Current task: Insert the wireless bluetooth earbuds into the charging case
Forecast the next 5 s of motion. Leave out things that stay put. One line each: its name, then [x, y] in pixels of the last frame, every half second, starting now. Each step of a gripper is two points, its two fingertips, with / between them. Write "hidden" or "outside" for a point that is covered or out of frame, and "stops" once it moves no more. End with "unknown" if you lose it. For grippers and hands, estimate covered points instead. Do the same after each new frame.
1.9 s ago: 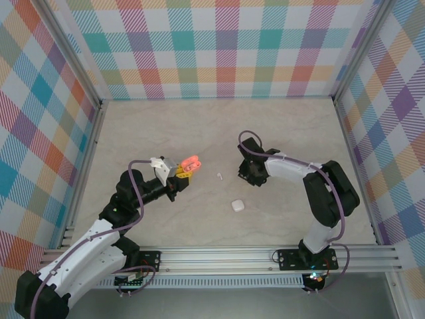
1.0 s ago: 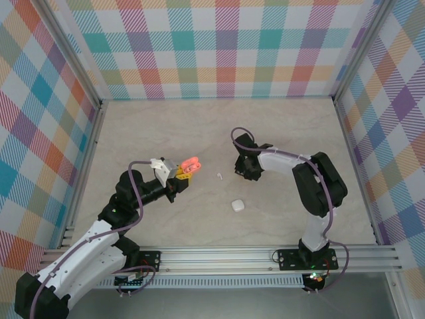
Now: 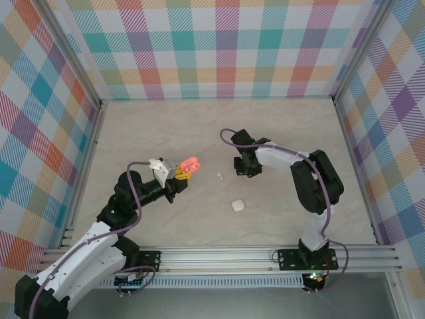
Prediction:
coral pink charging case: [190, 165] [193, 168] [199, 168] [203, 169] [206, 171] [207, 174] [208, 176] [209, 176] [209, 177] hidden hidden
robot's left gripper: [188, 171]/[191, 174] [191, 173]/[194, 177] [197, 174]/[199, 178] [201, 173]/[202, 177] [205, 176]/[206, 179] stops
robot's right gripper: [241, 171]/[246, 171] [243, 164]/[247, 163] [227, 160]/[230, 157] [221, 161]/[224, 157] [215, 167]/[217, 162] [214, 170]/[216, 164] [215, 175]/[216, 169] stops

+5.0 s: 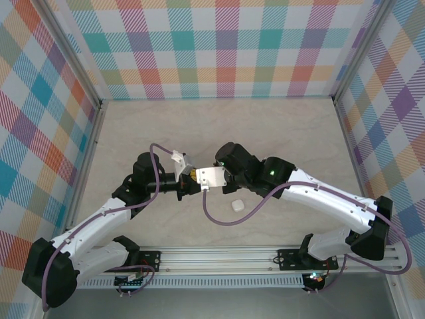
coral pink charging case: hidden [209, 173] [209, 173] [209, 173] [209, 173] [209, 173] [209, 172] [210, 171] [209, 167] [207, 162] [205, 157]
robot's left gripper: [207, 178]/[208, 181] [208, 177]/[209, 181] [208, 178]/[209, 181] [208, 178]/[209, 181] [208, 178]/[209, 182] [208, 177]/[209, 180] [207, 175]/[209, 178] [207, 173]/[208, 177] [207, 170]/[209, 173] [203, 163]/[205, 166] [199, 161]/[202, 163]
robot's right gripper: [216, 172]/[215, 169] [216, 172]/[216, 169] [218, 171]/[218, 168] [219, 172]/[219, 169] [217, 177]/[216, 172] [215, 182]/[213, 172] [219, 144]/[225, 133] [205, 155]/[211, 148] [208, 163]/[214, 157] [219, 157]/[229, 155] [215, 144]/[224, 144]

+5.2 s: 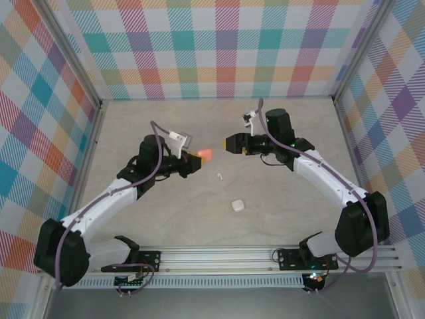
coral pink charging case: [205, 156] [210, 151] hidden hidden hidden hidden [190, 161] [187, 165] stops
robot's left gripper: [201, 158]/[203, 159] [207, 154]/[209, 154] [207, 158]/[209, 158] [205, 157]/[206, 157] [200, 154]/[204, 154] [167, 158]/[187, 156] [138, 176]/[159, 166] [138, 179]/[160, 169] [138, 179]/[159, 169] [152, 169]/[172, 164] [180, 174]/[196, 171]
robot's right gripper: [222, 145]/[230, 145] [215, 164]/[221, 146] [204, 162]/[206, 143] [206, 163]/[207, 151] [206, 160]/[207, 149] [197, 157]/[198, 147] [191, 172]/[193, 164] [189, 173]/[189, 163] [188, 173]/[190, 161] [196, 164]/[203, 151] [234, 180]/[247, 174]

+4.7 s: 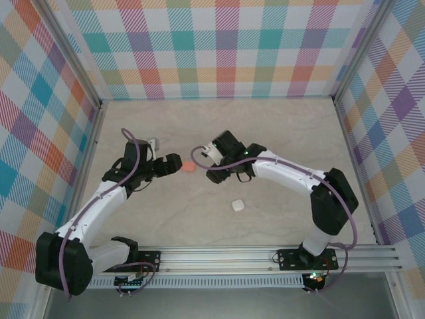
white charging case: [238, 205] [238, 205] [238, 205] hidden hidden hidden hidden hidden hidden hidden [218, 166]
robot's left gripper: [162, 167]/[180, 162] [184, 178]/[201, 175] [184, 180]/[200, 178] [185, 181]/[201, 179] [189, 179]/[203, 177] [205, 173]/[214, 175] [219, 177]/[225, 181] [223, 176]/[228, 179] [226, 177]/[230, 179] [227, 177]/[228, 178] [212, 168]/[214, 170]
robot's right gripper: [211, 174]/[220, 163] [236, 186]/[250, 182] [230, 202]/[244, 199] [232, 210]/[245, 206] [233, 204]/[243, 200] [231, 186]/[238, 177] [229, 183]/[234, 172] [228, 182]/[232, 171] [228, 183]/[232, 172] [227, 184]/[233, 168] [227, 168]/[237, 151]

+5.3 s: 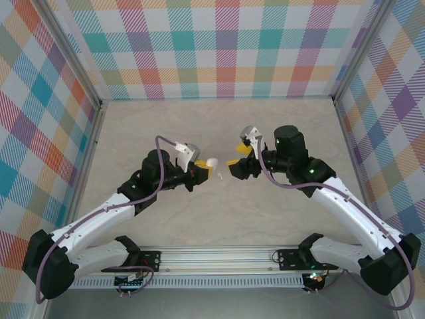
white charging case: [211, 164] [218, 171] [223, 172] [227, 168] [229, 165] [225, 168] [213, 177] [204, 183] [201, 185] stops
robot's left gripper: [209, 167]/[211, 169] [215, 174]/[216, 176] [225, 174]/[225, 176] [229, 170]/[229, 172] [228, 169]/[229, 172] [225, 170]/[226, 173] [210, 181]/[211, 183] [202, 187]/[203, 190] [200, 188]/[201, 191] stops
robot's right gripper: [227, 164]/[236, 150] [228, 156]/[235, 147] [228, 156]/[234, 148] [232, 170]/[237, 164] [235, 155]/[242, 150] [238, 152]/[247, 149] [233, 163]/[240, 164] [214, 173]/[220, 171] [217, 174]/[223, 172] [217, 175]/[222, 173] [218, 176]/[220, 175]

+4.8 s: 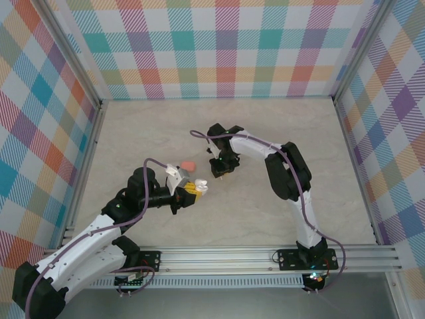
white charging case: [201, 186] [201, 186] [201, 185] [204, 181] [213, 171] [221, 162] [223, 157] stops
white earbud: [220, 176] [220, 176] [222, 173] [225, 154] [231, 139] [230, 144] [227, 149] [223, 153] [220, 155] stops
robot's left gripper: [199, 190]/[200, 192] [198, 189]/[200, 192] [198, 189]/[200, 192] [202, 184]/[203, 187] [210, 174]/[211, 177] [220, 167]/[221, 170] [222, 161]/[223, 164] stops
robot's right gripper: [217, 176]/[222, 175] [217, 175]/[219, 175] [221, 171]/[222, 171] [226, 150]/[227, 150] [233, 138]/[234, 138] [231, 146]/[233, 145] [228, 150]/[229, 149] [225, 153]/[226, 151] [222, 154]/[223, 152] stops

